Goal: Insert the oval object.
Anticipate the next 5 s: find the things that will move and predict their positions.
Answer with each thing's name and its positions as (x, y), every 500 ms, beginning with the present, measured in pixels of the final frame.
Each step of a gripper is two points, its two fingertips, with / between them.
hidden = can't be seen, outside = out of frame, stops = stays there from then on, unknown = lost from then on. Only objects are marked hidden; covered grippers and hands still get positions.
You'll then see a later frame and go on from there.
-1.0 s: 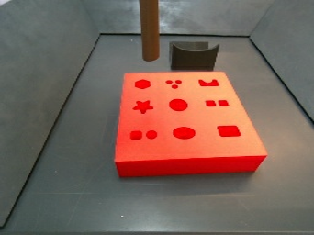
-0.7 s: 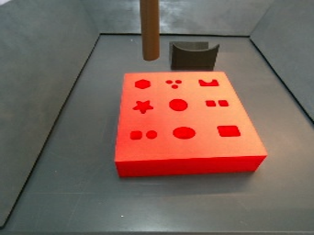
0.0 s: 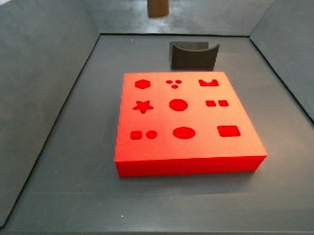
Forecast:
brown oval peg: (158, 7) (152, 8) (141, 11) (144, 14) (146, 17) (150, 18) (153, 18) (156, 18) (156, 21) (165, 29) (173, 37)

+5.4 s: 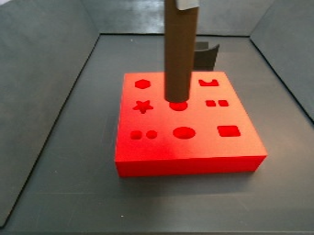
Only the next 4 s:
brown oval peg: (180, 43) (189, 49) (195, 55) (194, 65) (194, 74) (196, 78) (196, 85) (195, 94) (193, 102)
gripper: (188, 5)/outside (201, 14)/(187, 5) (206, 30)/(195, 19) (203, 51)/(193, 38) (199, 60)/(190, 46) (207, 67)/(197, 53) (202, 73)/(193, 58) (199, 80)/(190, 65) (199, 94)/(191, 79)

